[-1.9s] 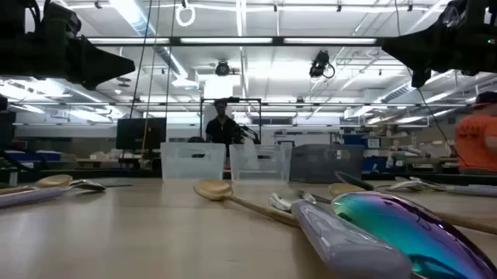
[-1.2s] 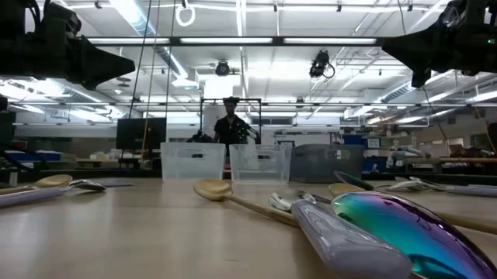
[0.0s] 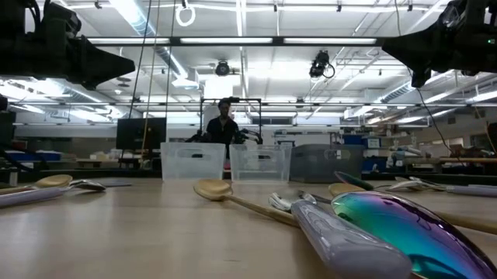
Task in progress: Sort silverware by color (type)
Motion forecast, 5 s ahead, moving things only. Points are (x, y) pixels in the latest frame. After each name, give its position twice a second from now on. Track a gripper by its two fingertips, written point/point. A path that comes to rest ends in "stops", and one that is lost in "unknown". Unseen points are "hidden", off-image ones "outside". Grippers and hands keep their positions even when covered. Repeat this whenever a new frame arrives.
robot's left gripper: (134, 69)/(133, 66) (134, 62)/(133, 56) (132, 48)/(131, 41) (141, 49)/(141, 42) (152, 59)/(153, 53) (151, 62)/(152, 56) (151, 62)/(152, 56) (151, 64)/(152, 58) stops
robot's right gripper: (382, 46)/(380, 49) (382, 41)/(381, 44) (387, 27)/(386, 31) (371, 49)/(371, 53) (356, 99)/(357, 101) (425, 155)/(426, 155) (453, 158)/(457, 160) (467, 158)/(474, 160) (478, 159)/(486, 159) (483, 170)/(488, 168) (489, 187)/(492, 185)

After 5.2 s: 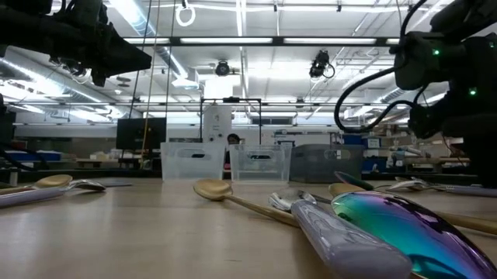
lavender-handled metal utensil: (459, 185) (453, 178) (438, 159) (402, 123) (350, 106) (324, 117) (320, 131) (322, 145) hidden hidden hidden
robot's right gripper: outside outside (441, 159)/(443, 160) (402, 119)/(404, 120) (339, 106)/(342, 107) (321, 121)/(323, 122) (316, 131)/(318, 131) (317, 145)/(320, 145) (322, 161)/(325, 161) (325, 171)/(327, 171) (322, 173)/(328, 174)

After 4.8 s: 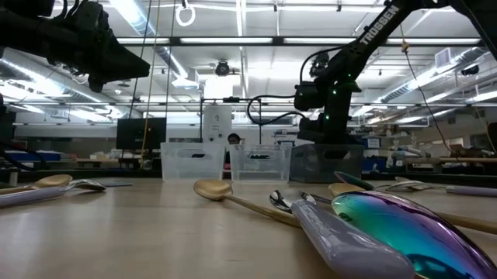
robot's right gripper: (323, 174)/(328, 174) (319, 169)/(325, 170) (316, 137)/(322, 138) (320, 99)/(326, 102) (332, 71)/(338, 75) (359, 61)/(366, 65) (370, 60)/(376, 64) (393, 96)/(400, 100) (429, 141)/(435, 143) (451, 186)/(455, 183) (457, 200)/(459, 198)

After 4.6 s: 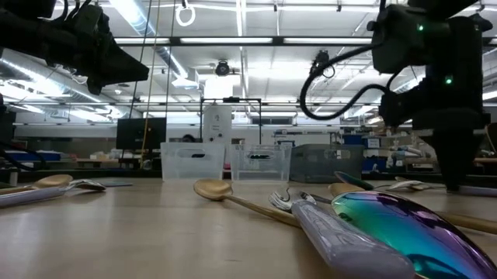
lavender-handled metal spoon: (452, 189) (452, 189) (452, 189) (439, 180) (427, 171) (411, 161) (378, 146) (346, 130) (322, 102) (311, 73) (305, 57)
robot's right gripper: (454, 191)/(457, 188) (460, 203)/(462, 200) (460, 199)/(462, 199) (440, 178)/(443, 178) (415, 171)/(417, 173) (388, 162)/(391, 165) (358, 147)/(361, 151) (328, 128)/(331, 133) (309, 95)/(311, 100) (302, 64)/(303, 70) (299, 52)/(300, 56)

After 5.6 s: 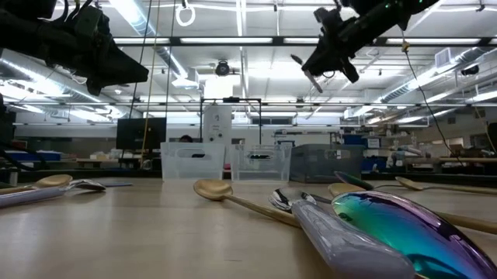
lavender-handled metal spoon: (307, 73) (300, 105) (306, 117) (319, 136) hidden hidden hidden hidden hidden hidden hidden
robot's right gripper: (302, 73)/(304, 76) (294, 103)/(297, 105) (298, 114)/(301, 115) (310, 133)/(313, 133) (319, 153)/(321, 153) (327, 169)/(329, 169) (325, 171)/(330, 171) (321, 165)/(328, 166) (312, 145)/(318, 146) (293, 118)/(299, 120) (282, 88)/(287, 92)

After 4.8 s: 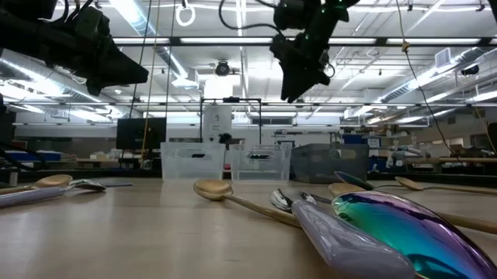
robot's right gripper: (283, 98)/(288, 101) (282, 77)/(288, 81) (297, 48)/(303, 53) (313, 14)/(318, 21) outside/(336, 8) (352, 0)/(357, 8) (367, 6)/(372, 13) (387, 46)/(391, 51) (400, 83)/(403, 86) (411, 112)/(415, 114) (420, 133)/(425, 134)

